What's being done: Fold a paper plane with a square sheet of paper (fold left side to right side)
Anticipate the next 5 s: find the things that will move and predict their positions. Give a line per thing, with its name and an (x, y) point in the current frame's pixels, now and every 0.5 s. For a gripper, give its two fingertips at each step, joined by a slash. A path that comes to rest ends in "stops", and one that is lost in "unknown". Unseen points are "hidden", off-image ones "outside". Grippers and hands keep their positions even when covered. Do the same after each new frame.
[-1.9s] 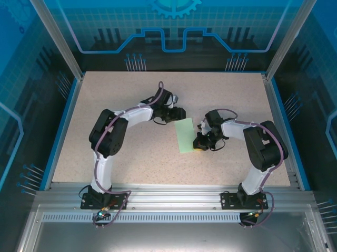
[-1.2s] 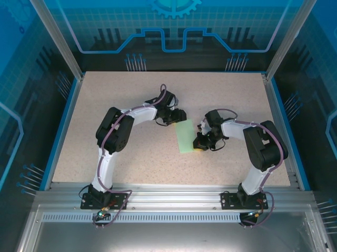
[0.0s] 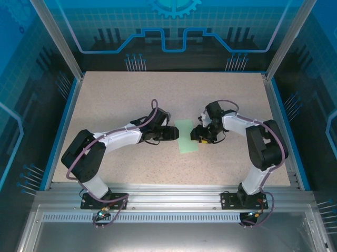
robot's left gripper: (168, 136)/(177, 135) (166, 134)/(176, 133) (165, 135)/(175, 134) (165, 135)/(174, 134) (175, 140)/(184, 140) (178, 143)/(186, 142) stops
robot's right gripper: (192, 140)/(199, 142) (191, 143)/(198, 144) (185, 147)/(192, 148) (189, 134)/(197, 136) (188, 126)/(196, 128) (189, 130)/(198, 132) (188, 123)/(197, 126) (186, 123)/(194, 126) (185, 123)/(193, 126) (182, 124)/(190, 127) (183, 120)/(193, 122)

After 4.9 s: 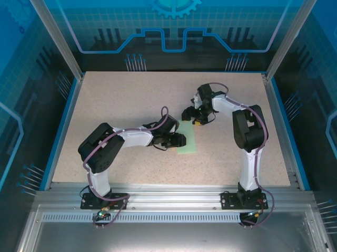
robot's left gripper: (176, 144)/(184, 144) (176, 145)/(184, 144) (176, 145)/(184, 144) (175, 145)/(183, 144) (172, 138)/(182, 138) (167, 139)/(178, 139) (166, 138)/(177, 139) (166, 139)/(177, 140) (174, 146)/(187, 151) (181, 142)/(194, 149) (183, 146)/(188, 149)
robot's right gripper: (183, 121)/(193, 124) (183, 120)/(193, 122) (183, 121)/(191, 124) (183, 124)/(191, 125) (183, 124)/(190, 126) (183, 124)/(189, 126) (182, 128)/(188, 129) (181, 130)/(188, 132) (180, 126)/(186, 129) stops

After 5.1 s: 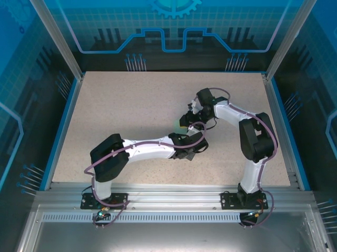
robot's left gripper: (184, 146)/(187, 148) (184, 147)/(184, 147) (183, 146)/(183, 146) (182, 145)/(182, 145) (181, 145)/(181, 145) (179, 144)/(179, 144) (176, 144)/(176, 144) (176, 141)/(177, 141) stops
robot's right gripper: (180, 127)/(186, 130) (179, 125)/(188, 128) (202, 111)/(210, 115) (198, 150)/(198, 150) (193, 151)/(193, 151) stops

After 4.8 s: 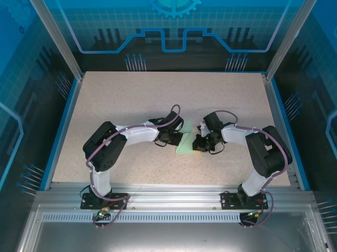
robot's left gripper: (176, 140)/(176, 140) (176, 141)/(176, 141) (176, 141)/(176, 141) (176, 141)/(176, 141) (176, 141)/(176, 141) (176, 141)/(177, 141) (176, 141)/(178, 141) (170, 135)/(178, 138) (178, 147)/(185, 150) (177, 151)/(184, 152) (178, 151)/(181, 152)
robot's right gripper: (193, 150)/(194, 150) (193, 150)/(194, 150) (193, 150)/(194, 150) (185, 136)/(186, 136) (183, 136)/(184, 136) (185, 137)/(186, 137) stops

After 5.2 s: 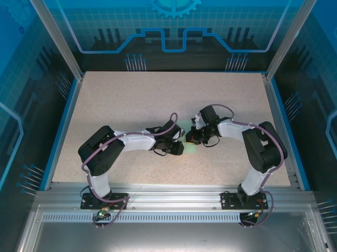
robot's left gripper: (178, 151)/(181, 152) (178, 151)/(180, 151) (178, 151)/(180, 151) (178, 149)/(180, 150) (179, 148)/(181, 149) (177, 149)/(180, 150) (183, 143)/(186, 144) (182, 145)/(184, 146) (180, 149)/(182, 150) (177, 151)/(180, 152) (186, 145)/(188, 146)
robot's right gripper: (185, 141)/(185, 141) (183, 144)/(183, 144) (184, 144)/(184, 144) (188, 139)/(188, 139) (191, 135)/(191, 135) (192, 134)/(192, 134) stops

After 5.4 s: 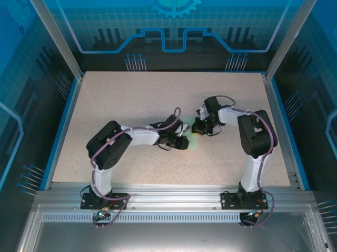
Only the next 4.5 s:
light green folded paper: (187, 133) (187, 132) (187, 132) (187, 132) (187, 132) (187, 132) (189, 111) (184, 95) (179, 94) (179, 99)
robot's left gripper: (185, 146)/(187, 147) (177, 152)/(179, 153) (170, 141)/(178, 142) (177, 136)/(184, 136) (174, 135)/(180, 135) (172, 134)/(178, 134) (153, 120)/(164, 116) (164, 108)/(169, 106) (174, 107)/(177, 106) (174, 108)/(175, 108)
robot's right gripper: (192, 133)/(192, 133) (192, 133)/(192, 133) (191, 120)/(199, 122) (194, 133)/(202, 135) (189, 134)/(196, 137) (187, 134)/(189, 135) (191, 113)/(191, 113) (190, 95)/(190, 95) (183, 97)/(183, 97) (184, 98)/(185, 100)

